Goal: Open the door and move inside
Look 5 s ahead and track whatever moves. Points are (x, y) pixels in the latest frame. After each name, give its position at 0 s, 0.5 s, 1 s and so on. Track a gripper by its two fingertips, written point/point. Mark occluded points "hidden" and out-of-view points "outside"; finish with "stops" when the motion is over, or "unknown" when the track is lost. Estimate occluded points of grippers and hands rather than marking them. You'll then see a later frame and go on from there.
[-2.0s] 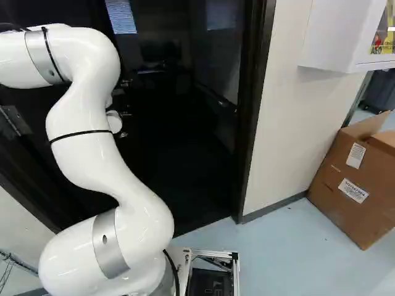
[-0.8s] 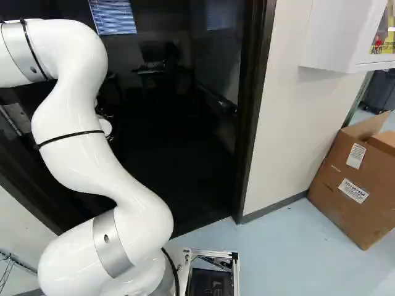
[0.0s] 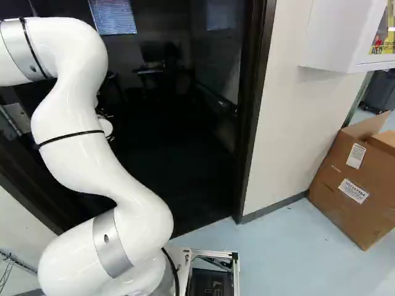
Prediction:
black robot gripper: (107, 110)/(100, 108) (116, 110)/(108, 108) (124, 110)/(116, 108) (132, 110)/(124, 107) (140, 112)/(132, 109) (148, 114)/(140, 111) (156, 115)/(148, 112) (165, 117)/(157, 114) (174, 119)/(166, 115) (185, 121)/(177, 117) (186, 122)/(179, 118)

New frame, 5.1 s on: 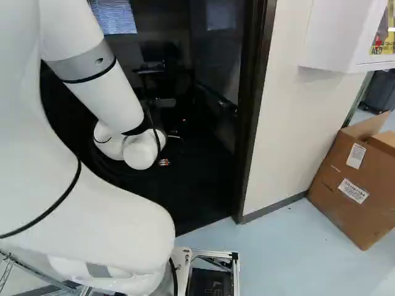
dark brown door: (62, 104) (61, 104) (60, 104) (58, 106) (61, 112) (67, 119) (71, 126) (70, 134) (66, 142) (62, 149) (59, 157)

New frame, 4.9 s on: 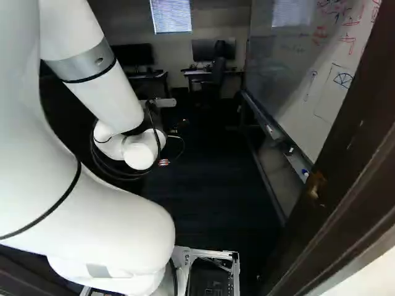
dark brown door: (59, 155) (59, 162) (58, 170) (54, 175) (49, 183) (44, 191) (39, 203) (37, 217) (34, 230) (31, 242) (30, 248)

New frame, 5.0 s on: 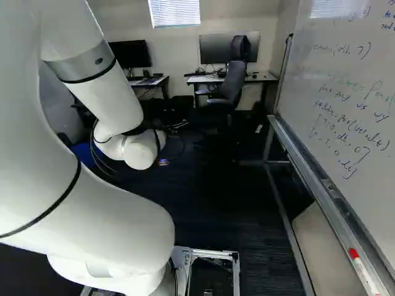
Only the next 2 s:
black robot gripper: (188, 122)/(180, 118) (188, 122)/(180, 118) (191, 127)/(184, 123) (198, 137)/(190, 132) (201, 140)/(193, 136)

